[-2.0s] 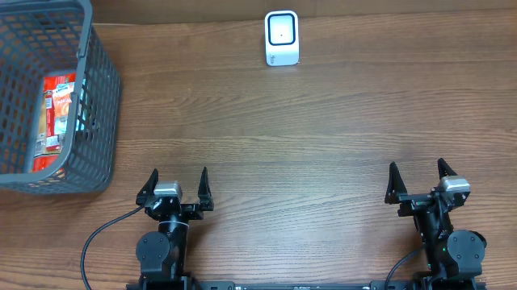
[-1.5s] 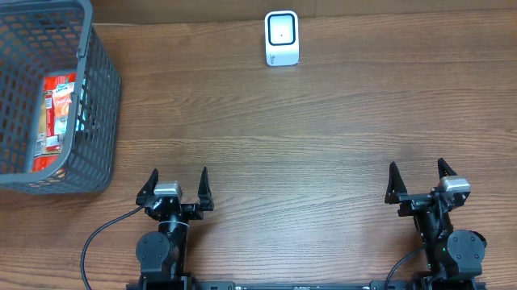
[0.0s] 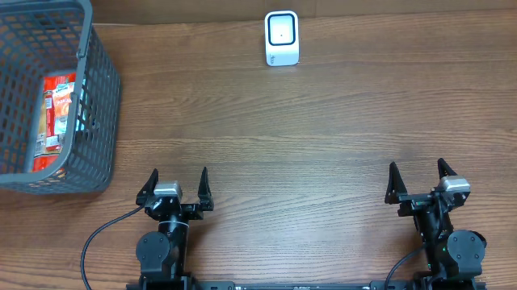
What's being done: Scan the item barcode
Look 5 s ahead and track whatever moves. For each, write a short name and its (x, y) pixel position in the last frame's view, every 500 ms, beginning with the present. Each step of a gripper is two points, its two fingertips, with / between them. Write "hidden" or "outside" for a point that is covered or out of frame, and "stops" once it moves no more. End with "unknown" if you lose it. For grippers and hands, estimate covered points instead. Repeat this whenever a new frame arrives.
robot's left gripper: (160, 171)/(202, 170) (161, 170)/(203, 171) (173, 183)/(215, 188) (177, 167)/(220, 172) (176, 98)/(217, 97) (33, 85)/(72, 58) outside/(35, 89) (27, 112)/(63, 101) (46, 98)/(84, 92) (65, 117)/(99, 109) (70, 116)/(95, 111)

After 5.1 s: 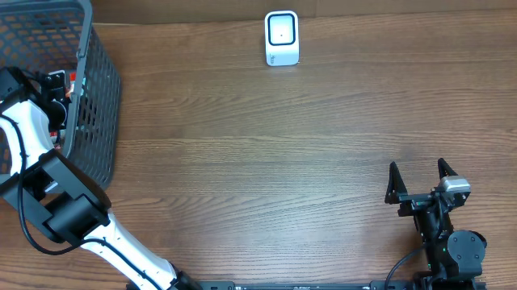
teal and orange packet: (66, 109) (57, 98) (24, 58) (89, 37) (218, 61) (307, 120) (335, 146) (340, 149) stops
robot's left gripper: (72, 116)/(93, 111) (71, 115)/(90, 111) (18, 72)/(42, 65) (37, 42)/(68, 34) (198, 73)/(226, 74) (297, 130)/(319, 136) (319, 155)/(339, 162) (327, 153)/(347, 161) (322, 149)/(358, 164) (334, 119)/(374, 137) (201, 38)/(252, 43)

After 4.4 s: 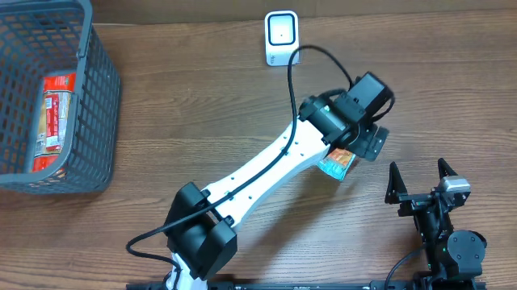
long red spaghetti pack: (53, 123) (53, 123) (53, 123) (53, 123) (53, 123) (53, 123) (55, 121) (58, 119) (59, 117) (59, 116) (53, 103)
robot's left gripper: (334, 127)/(373, 145) (242, 55)/(289, 66) (38, 50)/(89, 30) outside (6, 121)/(44, 103) (40, 130)/(73, 119) (47, 129)/(69, 122) (55, 122)/(87, 113) (60, 118)/(92, 111) (71, 119)/(81, 117) (65, 113)/(70, 111)

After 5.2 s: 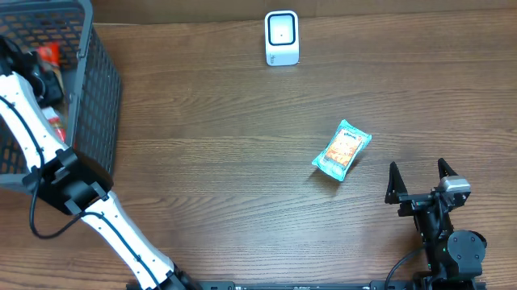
long red spaghetti pack: (51, 98) (111, 98) (170, 97) (227, 103) (247, 133) (264, 156) stops
robot's left gripper: (50, 96)/(55, 94) outside (123, 50)/(127, 49) (238, 102)/(241, 102) (262, 144)/(265, 143) (250, 145)/(277, 142) (230, 115)/(266, 110) (172, 118)/(208, 105) (162, 119)/(199, 104) stops
robot's right gripper: (394, 164)/(438, 159) (394, 164)/(438, 159) (394, 164)/(438, 159) (394, 164)/(438, 159) (394, 164)/(438, 159) (394, 164)/(438, 159) (394, 164)/(438, 159) (394, 164)/(438, 159) (393, 164)/(438, 159) (393, 167)/(433, 165) (419, 151)/(465, 156)

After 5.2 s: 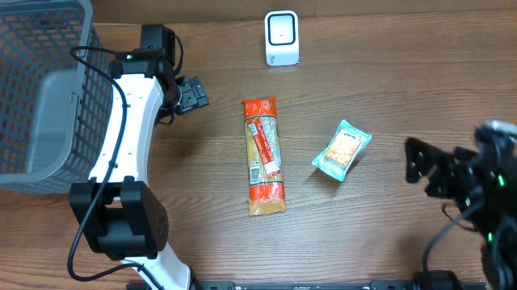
robot's right gripper: (406, 140)/(450, 147) (373, 145)/(399, 155) (364, 148)/(378, 155) (352, 141)/(365, 147) (343, 149)/(355, 154) (345, 148)/(355, 152) stops

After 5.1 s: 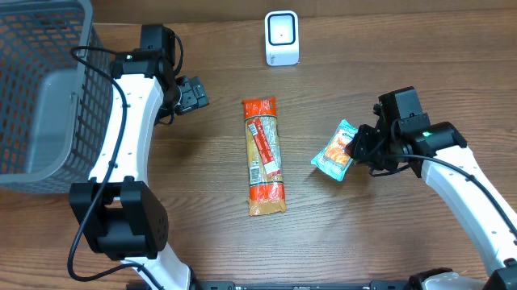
robot's right gripper: (347, 150)/(355, 154) (351, 151)/(351, 151) (357, 145)/(357, 145) (340, 134)/(340, 134) (343, 139)/(343, 139) (348, 138)/(348, 138) (348, 138)/(348, 138) (348, 138)/(348, 138) (347, 136)/(347, 136) (347, 136)/(347, 136) (351, 139)/(351, 139)

